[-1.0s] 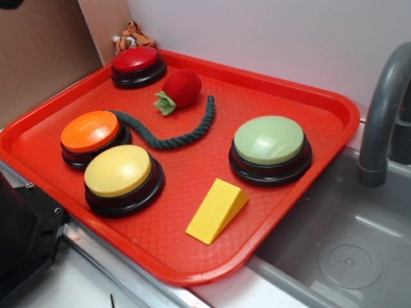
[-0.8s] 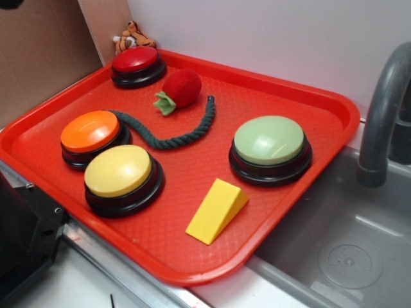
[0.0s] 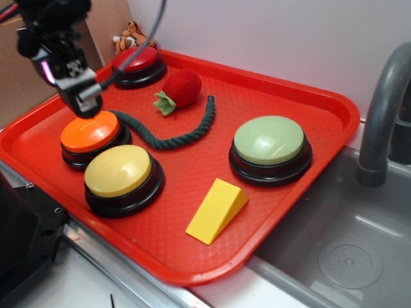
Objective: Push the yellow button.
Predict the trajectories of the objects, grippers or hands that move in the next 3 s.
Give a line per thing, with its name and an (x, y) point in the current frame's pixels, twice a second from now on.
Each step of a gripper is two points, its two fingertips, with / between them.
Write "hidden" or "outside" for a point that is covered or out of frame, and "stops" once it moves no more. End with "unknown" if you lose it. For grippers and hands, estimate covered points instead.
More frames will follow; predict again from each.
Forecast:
robot's right gripper: (65, 81)/(88, 102) (103, 116)/(100, 151) (112, 141)/(110, 177) (111, 144)/(109, 181) (95, 105)/(96, 141) (90, 89)/(91, 124) (81, 57)/(87, 88)

